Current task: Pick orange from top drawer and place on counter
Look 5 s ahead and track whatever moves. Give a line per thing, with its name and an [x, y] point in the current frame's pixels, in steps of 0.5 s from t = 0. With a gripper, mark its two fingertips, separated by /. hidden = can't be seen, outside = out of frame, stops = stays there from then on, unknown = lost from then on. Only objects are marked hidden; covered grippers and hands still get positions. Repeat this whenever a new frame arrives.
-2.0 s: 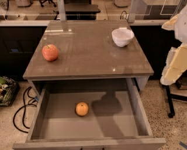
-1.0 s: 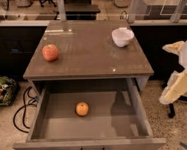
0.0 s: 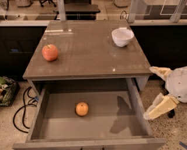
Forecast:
robot gripper: [150, 69]/[146, 117] [148, 72]/[143, 119] [143, 75]/[137, 121] [136, 79]/[129, 123] [128, 83]/[120, 125] [118, 89]/[108, 128] [115, 89]/[105, 128] [105, 90]/[95, 127] [99, 91]/[89, 127] [92, 92]/[83, 126] [88, 94]/[80, 124]

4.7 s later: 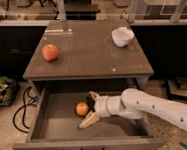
orange: [82, 109] [82, 109] [82, 109] [82, 110] [81, 110] [80, 110] [81, 109] [84, 108] [87, 105] [89, 97] [91, 89]
robot gripper: [90, 92]/[81, 126] [87, 95]/[79, 123] [83, 99]/[77, 119] [80, 102]/[76, 117] [79, 103]/[76, 116] [79, 103]/[76, 117] [80, 102]/[76, 116] [81, 101]/[79, 114] [84, 98]/[82, 113] [86, 89]/[83, 105] [88, 81]/[84, 97]

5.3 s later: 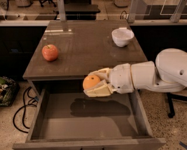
orange: [92, 83] [89, 76] [86, 69] [86, 62] [91, 59] [95, 56] [96, 56] [98, 56] [99, 57] [99, 57] [99, 58]
robot gripper: [89, 75]/[85, 92] [87, 68]/[82, 84] [85, 60]/[79, 76] [86, 54]/[78, 70] [90, 52]/[83, 66] [95, 49]/[88, 61] [97, 49]/[90, 61] [98, 50]/[91, 61] [99, 50]/[92, 61] [100, 51]/[92, 61] [99, 52]/[92, 62]

